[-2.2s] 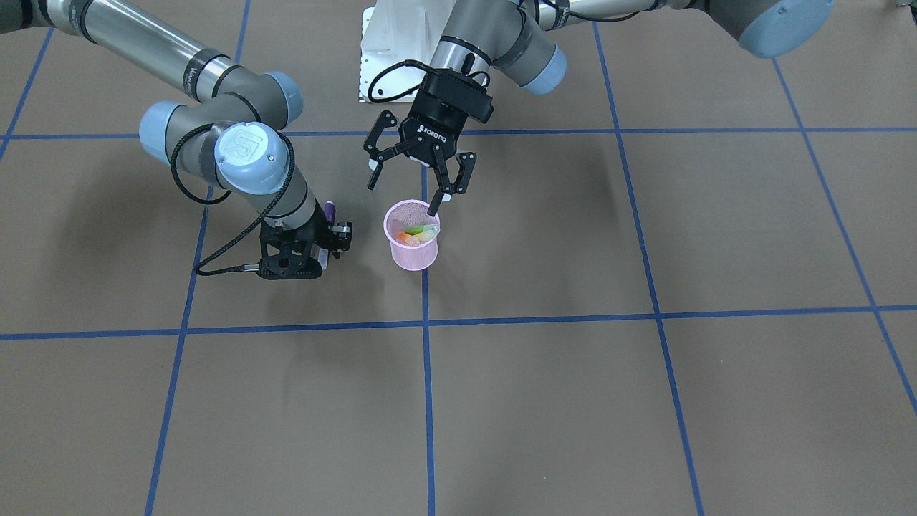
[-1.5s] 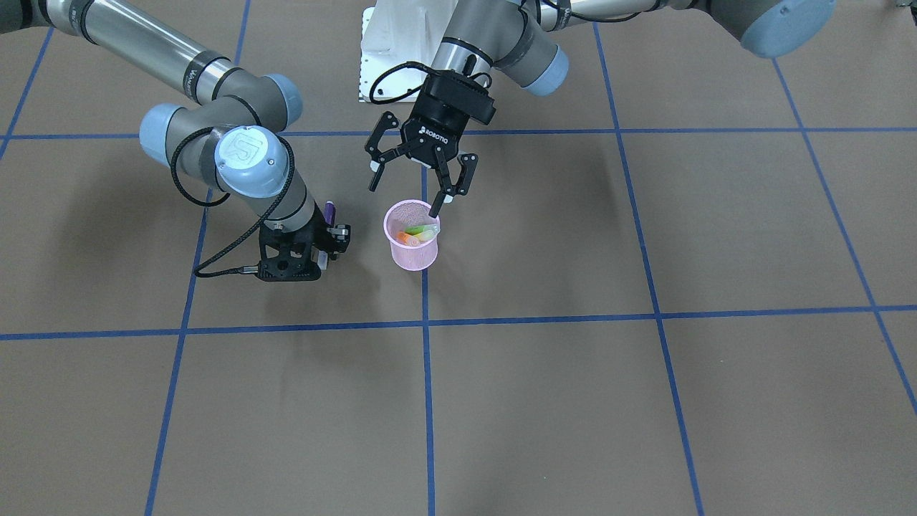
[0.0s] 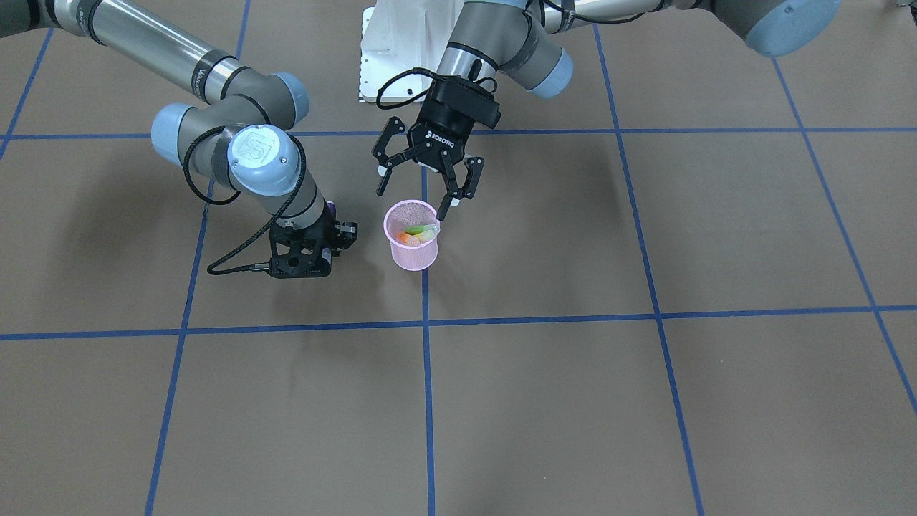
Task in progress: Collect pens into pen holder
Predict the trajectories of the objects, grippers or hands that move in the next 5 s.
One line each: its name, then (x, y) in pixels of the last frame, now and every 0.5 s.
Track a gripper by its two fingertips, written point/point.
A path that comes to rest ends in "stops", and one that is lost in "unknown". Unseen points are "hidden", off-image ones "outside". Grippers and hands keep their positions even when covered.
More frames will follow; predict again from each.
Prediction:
purple highlighter pen: (330, 235) (333, 235) (335, 237) (345, 243) (355, 249) (377, 240) (406, 225) (413, 225) (413, 231) (413, 237) (413, 239)
robot's left gripper: (436, 220)/(380, 197) (441, 223)/(386, 200) (475, 233)/(421, 210) (568, 257)/(518, 237) (659, 269)/(609, 260) (708, 271)/(656, 263) (722, 274)/(670, 267) stops
robot's right gripper: (338, 254)/(322, 254) (335, 255)/(326, 255) (339, 254)/(329, 255) (358, 262)/(348, 264) (370, 258)/(360, 262) (390, 246)/(379, 252) (423, 221)/(412, 226) (421, 223)/(411, 228) (420, 229)/(410, 233) (422, 230)/(412, 235) (442, 214)/(399, 235)

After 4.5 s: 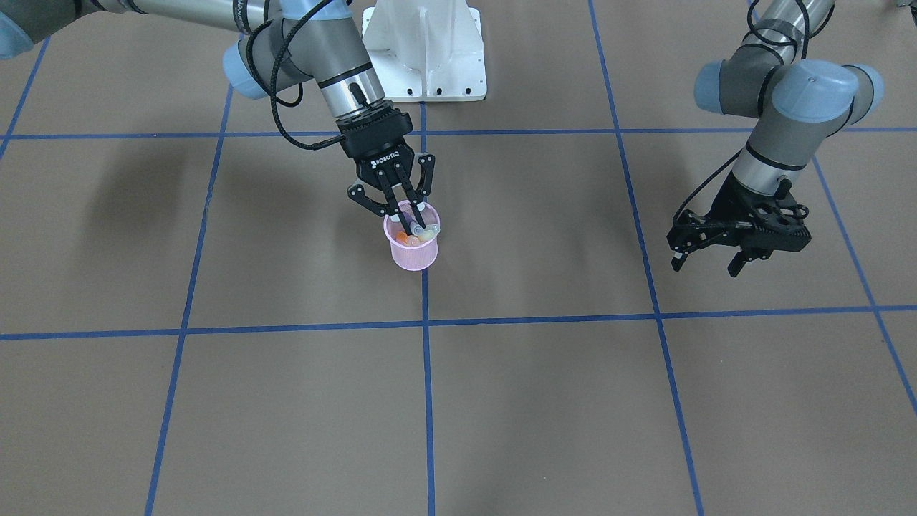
robot's left gripper: (728, 275)/(675, 269) (728, 275)/(675, 269) (764, 276)/(709, 271) (842, 283)/(777, 275) (908, 271)/(834, 256) outside/(878, 231) outside/(908, 214) outside outside outside outside
robot's right gripper: (422, 230)/(412, 235) (442, 214)/(399, 235) (432, 215)/(377, 241) (349, 240)/(286, 262) (213, 258)/(141, 281) (30, 250)/outside outside outside outside outside outside

